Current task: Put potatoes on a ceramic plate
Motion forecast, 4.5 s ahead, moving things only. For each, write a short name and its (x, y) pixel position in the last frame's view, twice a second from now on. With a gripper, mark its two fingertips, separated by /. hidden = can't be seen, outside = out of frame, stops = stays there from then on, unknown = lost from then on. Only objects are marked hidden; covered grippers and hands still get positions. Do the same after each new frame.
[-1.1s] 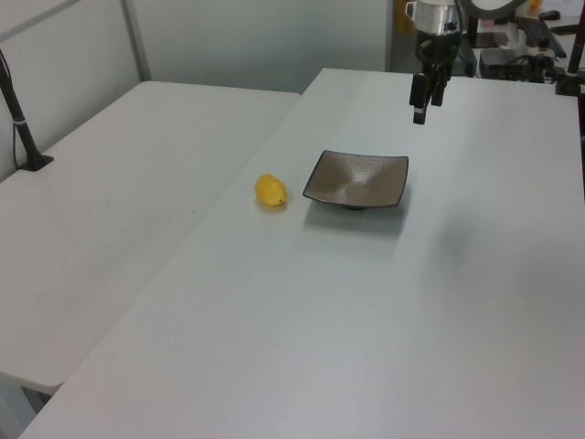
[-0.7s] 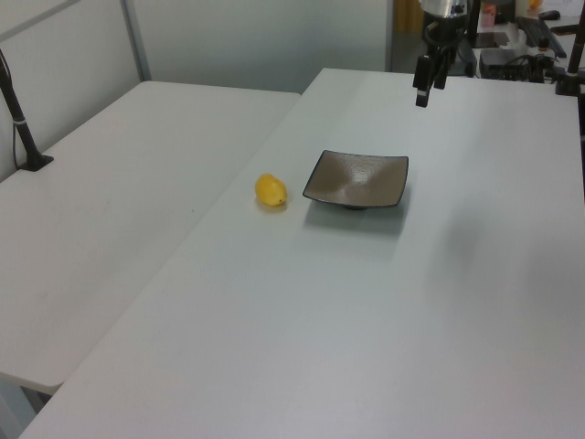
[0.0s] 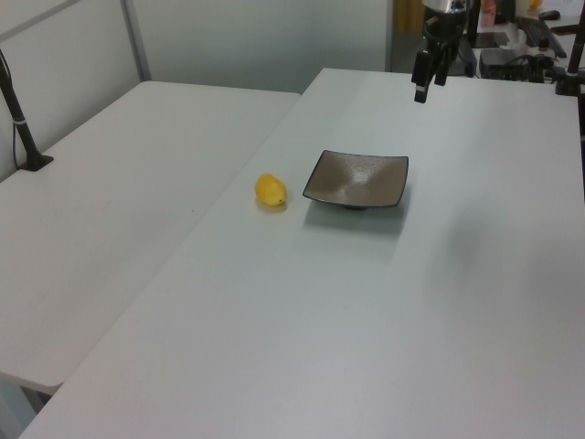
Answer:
yellow potato: (271, 190) (271, 190) (271, 190) (271, 190) (271, 190) (271, 190) (269, 186) (271, 169) (303, 153) (348, 171)
gripper: (438, 86)/(420, 102) (387, 100)/(364, 112) (346, 107)/(315, 114) (311, 131)/(279, 134) (293, 166)/(261, 169) (286, 180)/(255, 185) (282, 187)/(259, 192) (274, 162)/(253, 165) (311, 149)/(290, 155) (341, 151)/(314, 162)

